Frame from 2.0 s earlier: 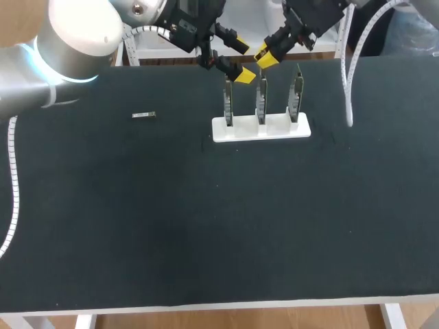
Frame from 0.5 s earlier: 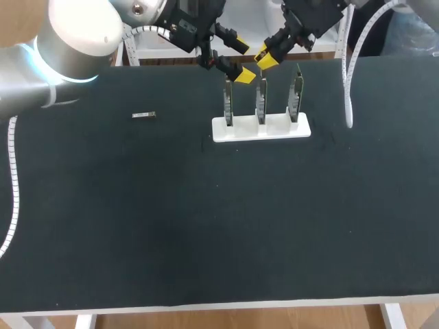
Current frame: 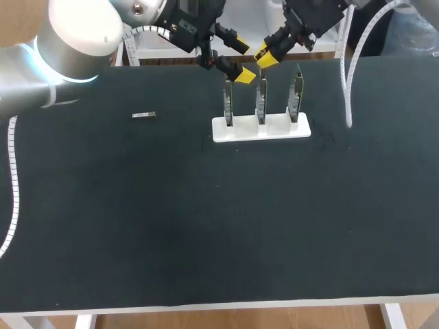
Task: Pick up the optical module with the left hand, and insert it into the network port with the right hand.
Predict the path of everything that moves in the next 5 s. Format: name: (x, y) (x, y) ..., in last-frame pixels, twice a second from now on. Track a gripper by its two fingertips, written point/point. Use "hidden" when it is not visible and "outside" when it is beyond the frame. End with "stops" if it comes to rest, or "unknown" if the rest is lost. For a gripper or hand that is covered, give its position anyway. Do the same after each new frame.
robot's right gripper: (259, 63)/(257, 59) (261, 63)/(259, 59) (260, 63)/(258, 60) (259, 65)/(258, 61) (260, 68)/(258, 64) (259, 73)/(258, 69) (261, 77)/(257, 66) (264, 83)/(255, 61) (269, 72)/(257, 48) (267, 63)/(258, 46) (263, 55)/(263, 54)

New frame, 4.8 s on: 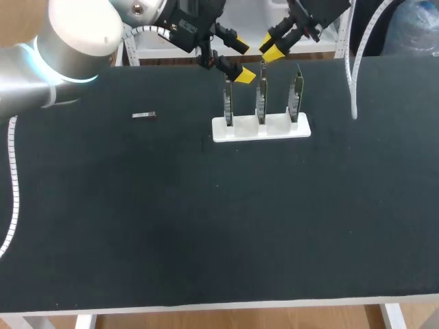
small silver optical module: (263, 71) (263, 71) (263, 73) (263, 75) (263, 79) stops
robot's right gripper: (264, 58)/(261, 52) (263, 57)/(263, 57) (262, 61)/(261, 61) (262, 63)/(262, 63) (262, 70)/(262, 70) (266, 60)/(266, 59) (300, 54)/(300, 54) (320, 61)/(320, 61) (331, 60)/(327, 54) (337, 68)/(321, 45) (338, 70)/(320, 46)

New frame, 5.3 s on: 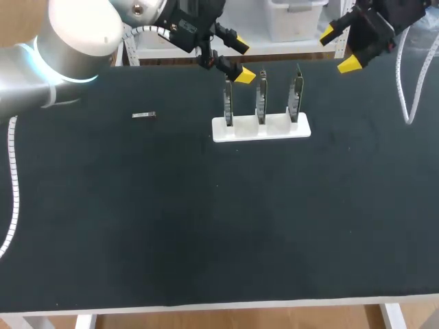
robot's left gripper: (246, 51)/(251, 77) (246, 51)/(251, 77) (246, 51)/(251, 77) (246, 51)/(251, 77) (246, 51)/(251, 77) (246, 51)/(251, 77) (246, 51)/(251, 77) (246, 51)/(251, 77) (246, 51)/(251, 77) (201, 36)/(201, 68) (124, 48)/(122, 80)
robot's right gripper: (337, 68)/(320, 44) (334, 81)/(317, 57) (338, 74)/(321, 48) (340, 77)/(323, 51) (343, 80)/(327, 53) (338, 83)/(325, 55) stops

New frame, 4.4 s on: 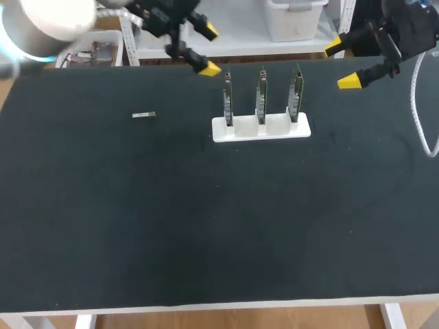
robot's left gripper: (216, 39)/(217, 71) (136, 41)/(134, 72) (130, 69)/(131, 102) (133, 71)/(134, 104) (119, 52)/(118, 86) (130, 79)/(129, 107) (131, 87)/(129, 110) (126, 78)/(123, 103) (126, 78)/(125, 102) (136, 94)/(134, 114) (135, 94)/(132, 113)

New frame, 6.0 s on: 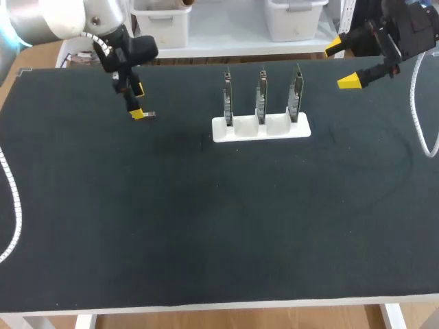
robot's left gripper: (140, 95)/(140, 116) (135, 107)/(136, 126) (136, 110)/(137, 129) (143, 85)/(145, 107) (144, 83)/(147, 105) (146, 93)/(147, 116) (133, 100)/(134, 122) (132, 102)/(133, 123) (137, 102)/(139, 124) stops

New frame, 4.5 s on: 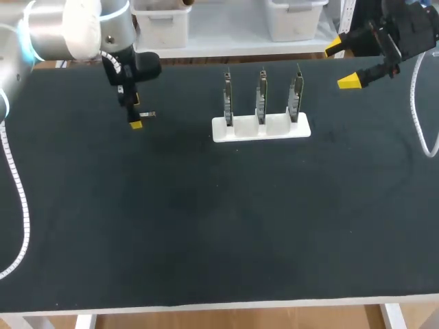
small silver optical module: (144, 115) (144, 115) (144, 115) (144, 115) (144, 115) (144, 115) (145, 114) (149, 107) (151, 93) (153, 87) (152, 85)
robot's left gripper: (136, 104)/(138, 126) (137, 103)/(138, 125) (136, 104)/(137, 126) (137, 104)/(138, 126) (134, 104)/(135, 127) (134, 105)/(135, 128) (135, 113)/(135, 120) (139, 111)/(139, 114) (145, 90)/(144, 93) stops

